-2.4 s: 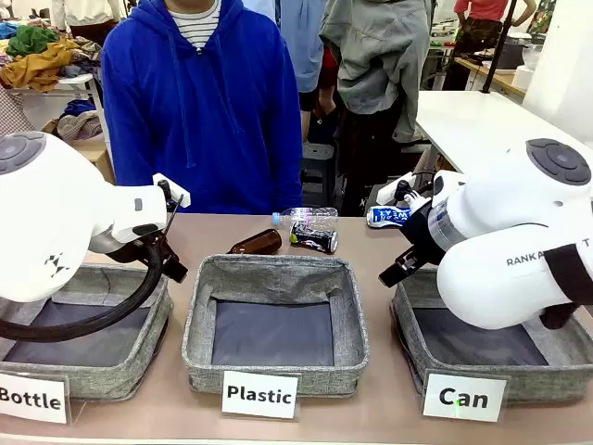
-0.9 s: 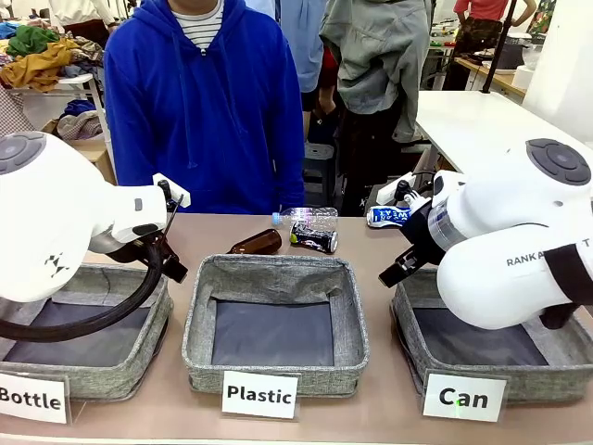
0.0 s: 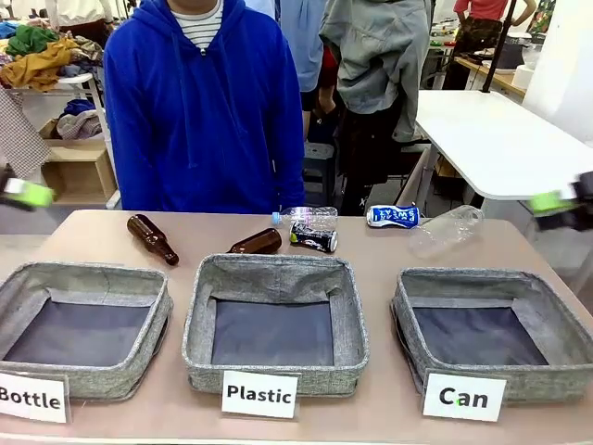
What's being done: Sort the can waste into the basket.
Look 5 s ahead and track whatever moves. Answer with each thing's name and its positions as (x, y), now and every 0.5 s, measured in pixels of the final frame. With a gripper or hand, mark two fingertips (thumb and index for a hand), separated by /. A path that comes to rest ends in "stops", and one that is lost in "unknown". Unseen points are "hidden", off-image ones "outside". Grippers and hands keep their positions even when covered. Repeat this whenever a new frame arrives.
small plastic bottle with blue cap: (306, 219) (306, 219) (306, 219) (306, 217) (297, 200) (289, 184) (285, 259) (296, 329) (300, 347) stops
hand on the right: outside (268, 193)/(273, 199) (285, 199)/(309, 211) (285, 204)/(309, 222) (276, 183)/(301, 206) (266, 163)/(293, 190) (255, 235)/(290, 272) (258, 266)/(293, 302) (264, 192)/(281, 207) (272, 205)/(280, 211) outside
robot's left gripper: (65, 198)/(55, 202) outside outside outside stops
robot's right gripper: (528, 226)/(524, 205) outside (591, 274)/outside outside (511, 199)/(485, 180) (438, 189)/(403, 186) outside outside outside (520, 189)/(491, 186) (409, 208)/(371, 221)

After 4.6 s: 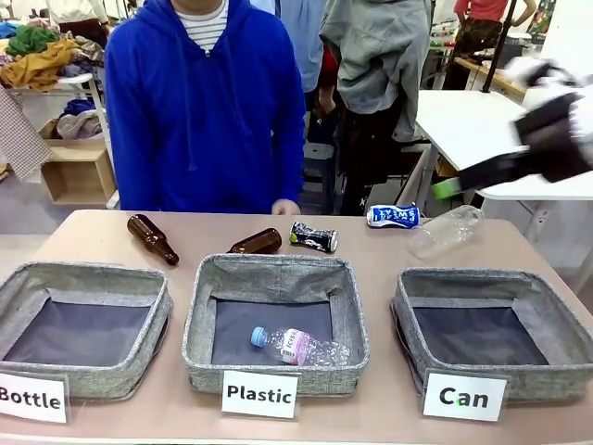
small plastic bottle with blue cap: (300, 348) (300, 348) (300, 348) (300, 348) (300, 348) (300, 348) (300, 348) (300, 348) (300, 348) (297, 348) (285, 351)
large clear plastic bottle: (446, 232) (446, 232) (446, 232) (446, 232) (446, 232) (443, 231) (438, 231) (391, 210) (313, 243) (285, 287) (280, 314)
hand on the right: (273, 212)/(281, 218) outside outside (303, 163)/(310, 173) (348, 176)/(361, 184) (399, 212)/(425, 221) (407, 222)/(434, 237) (357, 204)/(372, 212) (282, 235)/(294, 251) (299, 269)/(280, 282) (302, 233)/(289, 244)
robot's right gripper: (483, 187)/(450, 189) (416, 207)/(379, 219) (412, 208)/(376, 223) (365, 175)/(339, 197) (385, 155)/(360, 175) (460, 175)/(431, 188) (460, 175)/(431, 188) (460, 175)/(431, 188) (514, 205)/(491, 203) (530, 207)/(526, 184) (528, 203)/(518, 183)

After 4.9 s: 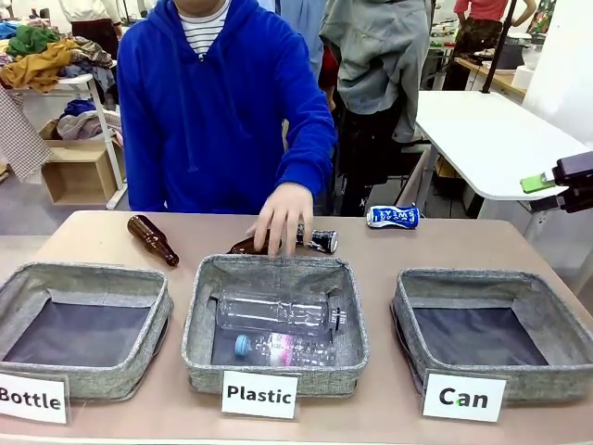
brown glass bottle: (152, 238) (152, 238) (152, 238) (152, 238) (152, 238) (152, 238) (152, 238) (154, 236) (143, 217) (105, 215) (72, 291)
hand on the left: outside outside outside outside (168, 215)/(161, 222) (159, 204)/(151, 212) (166, 223)/(140, 242) (170, 228)/(145, 250) (159, 209)/(137, 233) (125, 205)/(96, 234) (92, 282)/(53, 311)
hand on the right: (307, 243)/(290, 255) (286, 194)/(285, 203) outside outside outside outside outside outside outside outside outside
robot's right gripper: (528, 207)/(520, 185) (490, 175)/(471, 167) (386, 154)/(361, 178) (371, 159)/(345, 186) (357, 157)/(338, 185) (335, 161)/(323, 184) (324, 176)/(316, 200) (311, 184)/(303, 206) (310, 202)/(301, 222) (314, 215)/(305, 233) (314, 222)/(304, 239)

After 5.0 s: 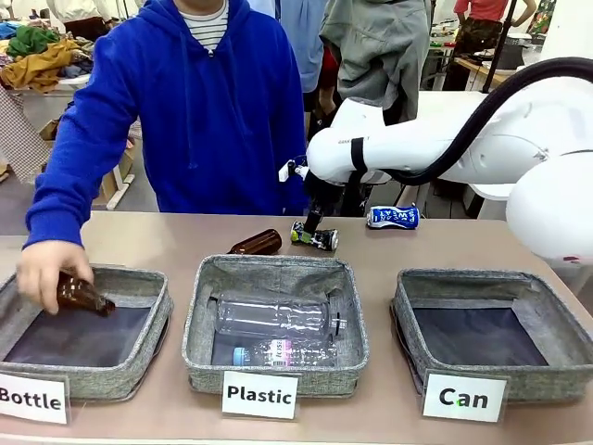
brown glass bottle: (72, 291) (79, 337) (64, 353) (62, 353) (65, 352) stops
black soda can: (314, 236) (316, 235) (316, 233) (316, 229) (321, 217) (372, 171) (484, 234) (506, 275) (447, 321) (433, 331) (433, 331)
hand on the left: (92, 282)/(53, 311) (89, 321)/(61, 354) (81, 324)/(61, 345) (84, 274)/(75, 282) (145, 172)/(136, 183) (174, 200)/(173, 211) outside outside (173, 204)/(167, 211) (200, 212)/(202, 224) (234, 223)/(245, 241)
robot's left gripper: outside outside outside outside outside outside outside/(7, 275) stops
robot's right gripper: (314, 222)/(304, 239) (308, 237)/(305, 242) (305, 236)/(305, 237) (307, 233)/(303, 240) (313, 220)/(308, 226) (361, 175)/(359, 182) (467, 229)/(471, 239) (485, 277)/(498, 300) (482, 276)/(498, 302) (462, 227)/(466, 241) (440, 169)/(443, 144)

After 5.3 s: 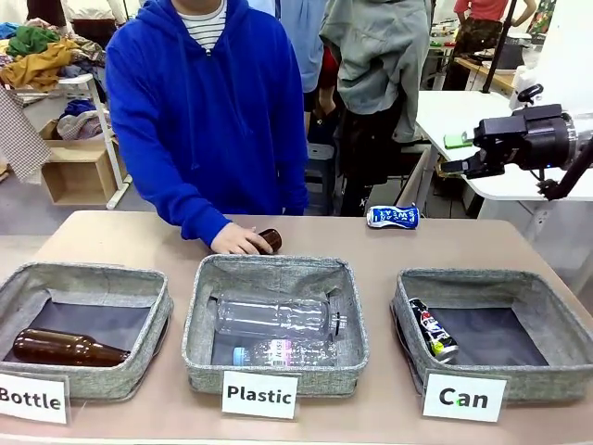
brown glass bottle: (251, 247) (244, 242) (237, 236) (167, 262) (97, 288) (73, 304) (80, 313) (77, 321) (74, 325) stops
blue and white can: (393, 217) (393, 217) (393, 217) (393, 217) (393, 217) (393, 217) (393, 217) (393, 217) (393, 217) (392, 217) (403, 226)
hand on the left: (255, 229)/(271, 250) (250, 226)/(264, 246) (246, 222)/(257, 242) (185, 249)/(179, 273) (125, 276)/(101, 305) (100, 283)/(70, 309) (98, 277)/(71, 295) (144, 183)/(136, 195) (170, 178)/(170, 186) outside outside
robot's left gripper: outside/(5, 274) outside/(5, 274) outside/(5, 274) outside/(2, 271) outside outside outside outside outside outside outside
robot's right gripper: (438, 170)/(442, 143) (439, 174)/(441, 150) (440, 174)/(442, 150) (433, 172)/(427, 158) (420, 135)/(404, 149) (399, 174)/(393, 194) (398, 179)/(393, 198) (391, 193)/(388, 214) (387, 203)/(386, 224) (388, 218)/(388, 221) (391, 218)/(391, 222)

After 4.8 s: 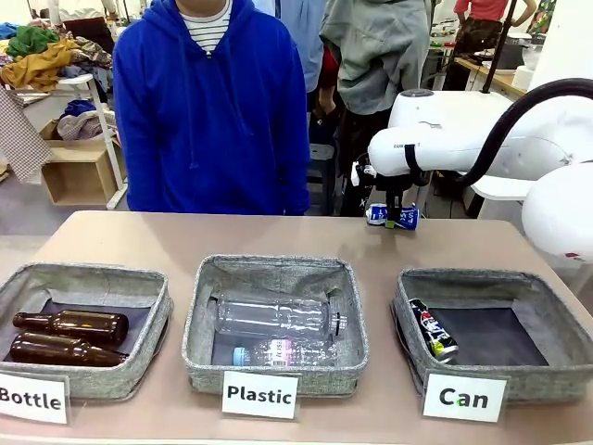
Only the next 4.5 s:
blue and white can: (392, 216) (420, 241) (449, 265) (477, 290) (471, 317) (475, 318) stops
robot's right gripper: (389, 216)/(389, 224) (398, 207)/(398, 216) (441, 217)/(451, 227) (461, 289)/(476, 304) (453, 278)/(475, 302) (446, 268)/(474, 299) (426, 232)/(441, 245) (426, 199)/(431, 181) (425, 206)/(429, 189) (426, 206)/(430, 189)

